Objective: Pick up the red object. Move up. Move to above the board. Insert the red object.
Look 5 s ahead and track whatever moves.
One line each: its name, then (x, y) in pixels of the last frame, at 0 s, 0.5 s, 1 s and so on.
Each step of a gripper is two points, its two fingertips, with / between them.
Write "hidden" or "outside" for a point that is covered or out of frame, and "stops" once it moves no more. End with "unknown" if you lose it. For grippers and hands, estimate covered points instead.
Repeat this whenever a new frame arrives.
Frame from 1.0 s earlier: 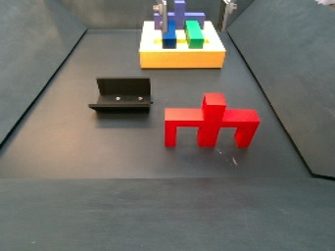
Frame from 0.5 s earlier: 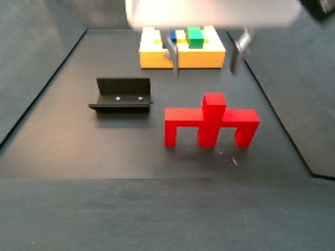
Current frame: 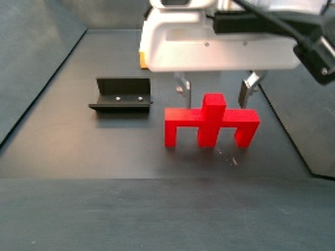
red three-legged block: (211, 121) (211, 121) (216, 120) (216, 120) (216, 120) (218, 116) (227, 83) (239, 20) (217, 7) hidden hidden
gripper: (189, 105)/(239, 104) (190, 107)/(240, 106) (204, 106)/(227, 106) (206, 105)/(228, 105) (203, 105)/(226, 105) (203, 104)/(226, 105) (210, 66)/(237, 66) outside outside outside outside

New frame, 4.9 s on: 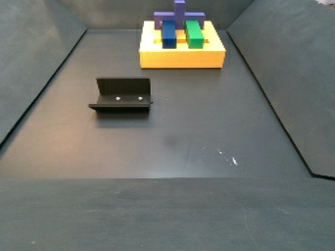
red three-legged block: hidden hidden hidden hidden (180, 13) (182, 13) (183, 14) (183, 16) (182, 19) (183, 22) (182, 26)
gripper: outside outside outside outside outside outside outside (176, 2)/(190, 2) (174, 4)/(188, 4) (175, 8)/(189, 7) (174, 12)/(188, 12)

